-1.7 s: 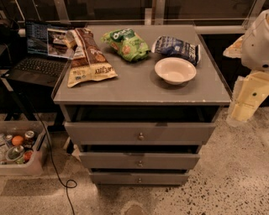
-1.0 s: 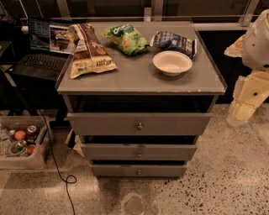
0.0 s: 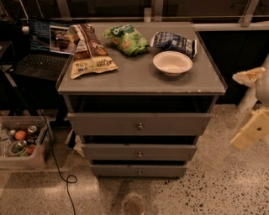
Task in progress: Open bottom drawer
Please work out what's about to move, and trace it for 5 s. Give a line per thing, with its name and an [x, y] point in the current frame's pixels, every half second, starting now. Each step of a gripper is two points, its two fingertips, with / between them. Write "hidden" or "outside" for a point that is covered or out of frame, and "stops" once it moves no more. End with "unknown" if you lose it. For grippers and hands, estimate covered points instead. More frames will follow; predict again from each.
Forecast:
robot gripper with yellow fingers: [233, 77]/[235, 147] [226, 87]/[226, 155] [218, 97]/[216, 163] [211, 109]/[207, 172] [207, 122]/[199, 183] [203, 135]/[191, 195] [196, 144]/[183, 200] [187, 150]/[176, 202] [181, 156]/[172, 205] [177, 162]/[169, 207] [173, 168]/[166, 210]

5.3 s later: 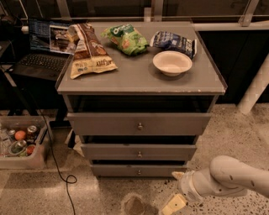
robot gripper with yellow fingers: [172, 173]/[164, 213] [168, 181]/[162, 207] [163, 189]/[162, 196] [161, 189]/[161, 193] [160, 184]/[160, 187] [159, 180]/[159, 183] [159, 179]/[159, 182] [161, 176]/[161, 179] [163, 173]/[163, 176] stops

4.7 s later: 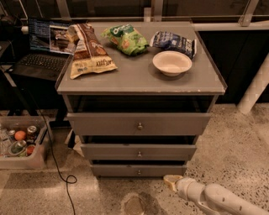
robot gripper with yellow fingers: [164, 177]/[164, 180] [164, 174]/[164, 177] [163, 172]/[163, 175] [162, 170]/[162, 173] [164, 167]/[164, 170] [165, 164]/[164, 166] stops

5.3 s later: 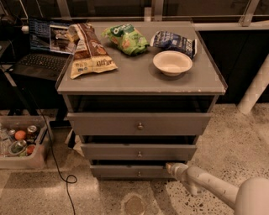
robot gripper with yellow fingers: [166, 164]/[166, 166] [171, 167]/[170, 170] [168, 163]/[168, 165] [168, 163]/[168, 166] [166, 165]/[166, 167] [166, 165]/[165, 167] [165, 165]/[165, 168] [167, 167]/[167, 169] [171, 173]/[171, 175] [169, 169]/[169, 171] [169, 168]/[169, 170]

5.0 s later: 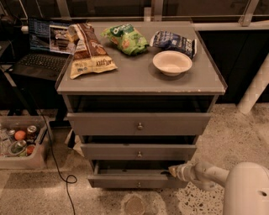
gray wooden drawer: [138, 175] [138, 175] [138, 175] [138, 175] [139, 177] [139, 180] [139, 181] [139, 183] [139, 186] [139, 189] [139, 189]
robot gripper with yellow fingers: [169, 168]/[169, 170] [167, 168]/[167, 171] [166, 169]/[166, 171] [165, 171]/[165, 174] [168, 175]/[168, 178] [172, 180]/[172, 183] [173, 182]/[173, 185] [171, 185]/[171, 187] [170, 191]/[170, 193] [170, 195]/[170, 197] [171, 191]/[171, 194]

